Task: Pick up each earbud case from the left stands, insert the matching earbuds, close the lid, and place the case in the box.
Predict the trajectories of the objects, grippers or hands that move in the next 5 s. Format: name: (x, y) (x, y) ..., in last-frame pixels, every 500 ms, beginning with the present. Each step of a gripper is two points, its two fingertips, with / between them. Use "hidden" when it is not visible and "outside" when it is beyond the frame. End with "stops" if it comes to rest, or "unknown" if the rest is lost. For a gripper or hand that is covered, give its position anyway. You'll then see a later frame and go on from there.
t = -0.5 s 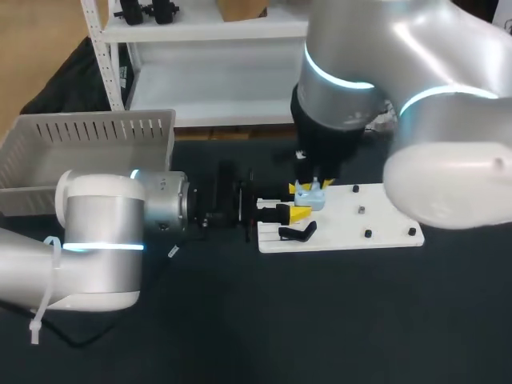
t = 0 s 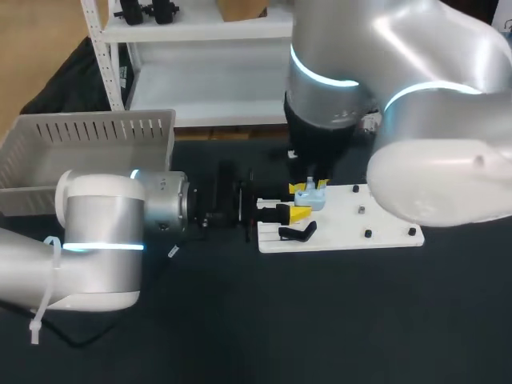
light blue earbud case: (310, 196) (310, 196) (310, 196) (310, 196) (310, 196) (310, 196) (310, 196) (310, 196) (310, 196) (308, 197) (292, 186)
light blue earbud: (310, 186) (307, 186) (305, 186) (304, 186) (305, 190) (304, 193) (304, 194) (304, 194) (304, 194) hidden hidden
robot's left gripper: (310, 197)/(310, 208) (310, 197)/(310, 208) (310, 197)/(310, 208) (310, 197)/(310, 208) (310, 197)/(310, 208) (310, 197)/(311, 208) (310, 197)/(311, 208) (310, 197)/(311, 208) (310, 197)/(311, 208) (310, 197)/(311, 208) (296, 187)/(297, 198)
robot's right gripper: (306, 186)/(316, 185) (300, 188)/(310, 187) (300, 188)/(310, 187) (300, 189)/(310, 188) (300, 190)/(310, 189) (286, 186)/(320, 179) (304, 163)/(358, 162) (318, 168)/(369, 168) (321, 182)/(374, 181) (323, 163)/(378, 165) (342, 166)/(395, 165)

